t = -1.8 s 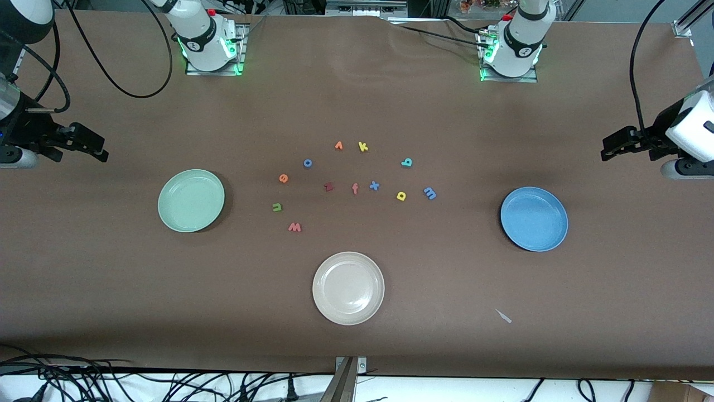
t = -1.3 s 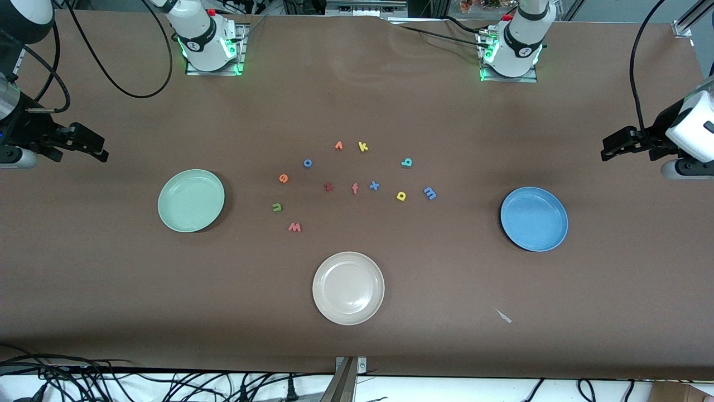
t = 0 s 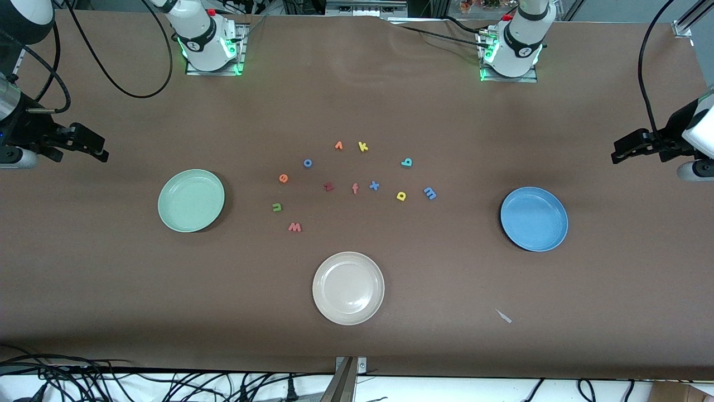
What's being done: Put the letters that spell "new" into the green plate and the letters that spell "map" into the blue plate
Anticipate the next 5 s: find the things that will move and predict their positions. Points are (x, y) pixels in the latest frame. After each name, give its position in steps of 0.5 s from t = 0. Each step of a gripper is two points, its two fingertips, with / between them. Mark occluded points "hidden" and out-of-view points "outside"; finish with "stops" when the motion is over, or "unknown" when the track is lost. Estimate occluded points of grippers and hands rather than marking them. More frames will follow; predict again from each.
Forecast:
robot's left gripper: (614, 159)/(659, 157) (616, 159)/(660, 157) (617, 160)/(661, 158) (615, 159)/(660, 158) (615, 160)/(660, 158) (611, 160)/(655, 159) (590, 170)/(631, 170) (541, 184)/(578, 183) (489, 190)/(522, 186) (455, 189)/(485, 183) (430, 195)/(457, 187)
robot's right gripper: (63, 158)/(105, 158) (63, 158)/(105, 158) (63, 158)/(105, 158) (63, 158)/(105, 158) (100, 173)/(141, 170) (175, 198)/(211, 190) (235, 205)/(267, 200) (263, 208)/(285, 206) (265, 209)/(285, 206) (271, 210)/(280, 208) (255, 206)/(263, 206)

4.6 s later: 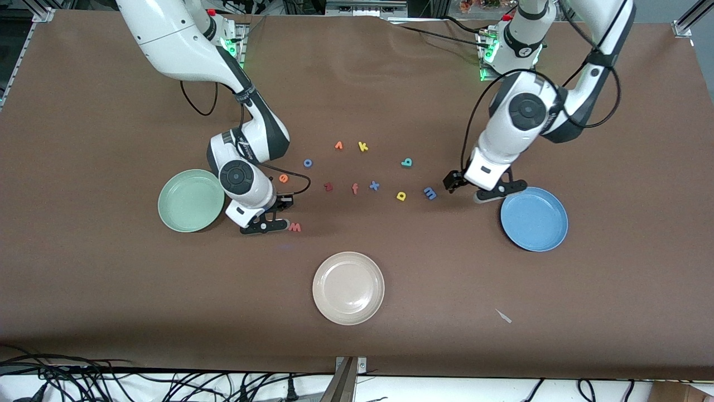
blue letter m: (430, 193) hidden hidden hidden hidden hidden hidden hidden hidden hidden (528, 221)
robot's left gripper: (449, 190)/(478, 183) (427, 196)/(454, 187) (415, 196)/(438, 184) (418, 194)/(434, 187) (422, 193)/(429, 190) (436, 194)/(444, 191) (485, 209)/(494, 208) (527, 213)/(539, 215) (503, 209)/(533, 215) (456, 195)/(486, 196) (418, 170)/(446, 167)
robot's right gripper: (272, 210)/(280, 209) (238, 206)/(247, 205) (193, 198)/(201, 198) (180, 198)/(204, 198) (164, 197)/(197, 197) (157, 199)/(193, 199) (157, 196)/(193, 196) (184, 192)/(219, 195) (232, 203)/(260, 213) (251, 209)/(272, 227) (278, 214)/(287, 238)

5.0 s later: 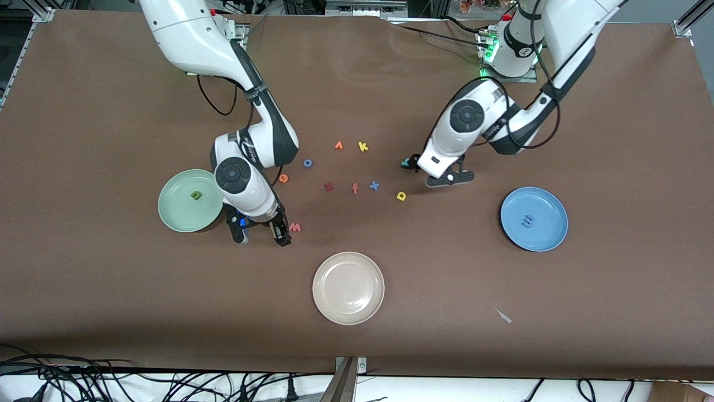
pinkish-red letter w: (295, 227) hidden hidden hidden hidden hidden (178, 194) stops
robot's left gripper: (418, 170)/(446, 167) (400, 160)/(428, 158) (394, 156)/(420, 155) (396, 160)/(416, 160) (399, 162)/(414, 162) (400, 164)/(410, 163) (400, 166)/(411, 165) (414, 178)/(425, 177) (463, 196)/(475, 196) (516, 208)/(527, 210) (521, 211)/(545, 217)
robot's right gripper: (278, 214)/(287, 238) (292, 210)/(299, 234) (290, 216)/(296, 238) (294, 226)/(297, 234) (256, 219)/(260, 226) (193, 196)/(200, 201) (158, 185)/(168, 190) (189, 183)/(211, 196) (253, 176)/(270, 191) (273, 173)/(288, 187) (280, 181)/(287, 187)

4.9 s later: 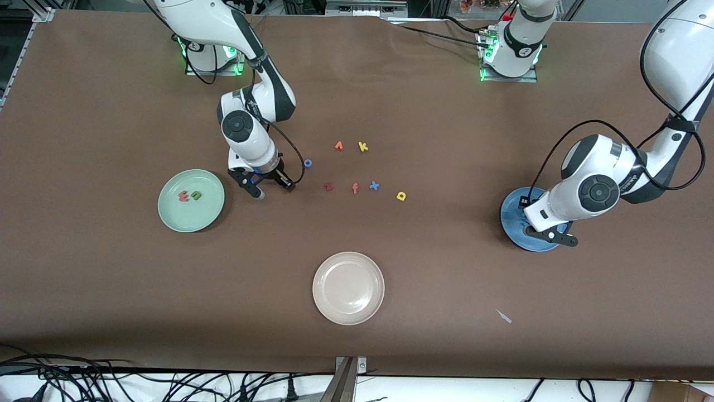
robot's left gripper: (525, 209)/(544, 214) (488, 211)/(519, 211) (423, 202)/(453, 198) (396, 200)/(424, 197) (390, 196)/(415, 195) (393, 196)/(411, 195) (397, 197)/(406, 196) (400, 199)/(409, 198) (441, 212)/(451, 211) (495, 221)/(506, 222) (522, 224)/(540, 227)
robot's right gripper: (277, 178)/(289, 189) (281, 181)/(287, 186) (256, 185)/(262, 190) (198, 193)/(207, 197) (190, 197)/(216, 208) (148, 205)/(181, 212) (92, 211)/(131, 212) (30, 173)/(68, 174) (33, 166)/(73, 168) (47, 160)/(91, 157) (67, 163)/(109, 158)

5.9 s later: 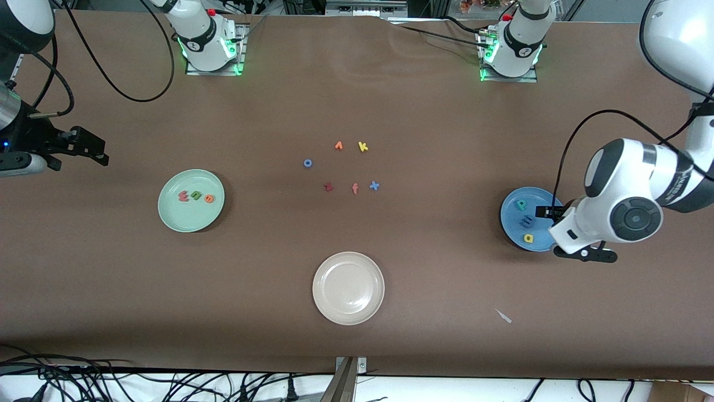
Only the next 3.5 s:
robot's left gripper: (545, 212)/(582, 215) (573, 200)/(611, 198) (609, 157)/(652, 153) (608, 149)/(651, 145) stops
robot's right gripper: (62, 167)/(105, 162) (55, 167)/(98, 163) (53, 166)/(96, 163) (46, 166)/(90, 163) stops

